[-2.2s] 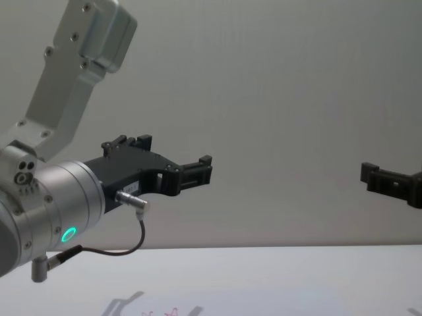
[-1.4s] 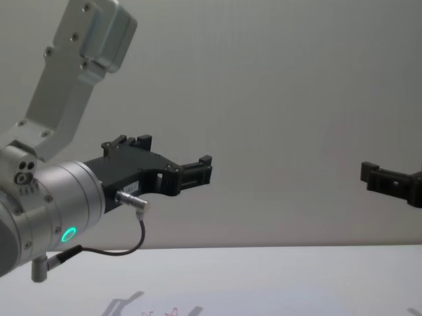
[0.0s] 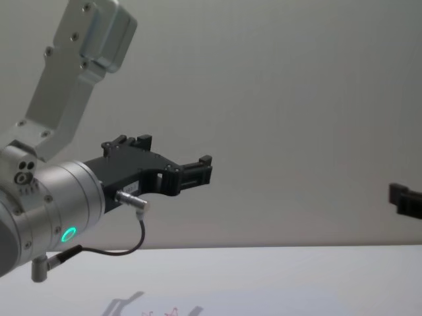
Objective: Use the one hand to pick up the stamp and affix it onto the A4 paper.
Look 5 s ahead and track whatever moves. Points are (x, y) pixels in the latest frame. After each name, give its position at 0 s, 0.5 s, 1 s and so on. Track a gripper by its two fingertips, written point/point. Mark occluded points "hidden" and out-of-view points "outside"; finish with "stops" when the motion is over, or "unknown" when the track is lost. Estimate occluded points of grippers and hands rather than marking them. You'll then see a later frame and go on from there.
right gripper: (393, 194)/(421, 172) outside outside outside outside outside outside outside outside outside (420, 302)/(421, 292)

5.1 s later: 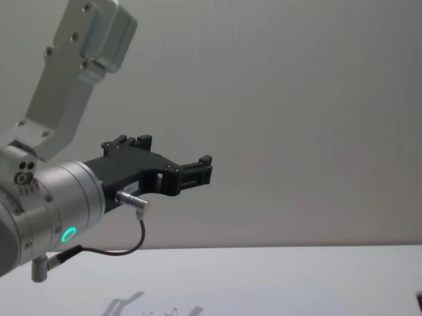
wooden stamp: hidden (344, 234) (322, 265) (301, 303) (292, 315) (301, 314) (323, 228) hidden hidden hidden hidden
right gripper: (420, 302)/(421, 292) (354, 250)/(366, 239) (305, 259)/(321, 248) (284, 301)/(300, 295) (278, 315)/(294, 315) (282, 315)/(297, 305) (308, 223)/(323, 214) outside outside outside outside

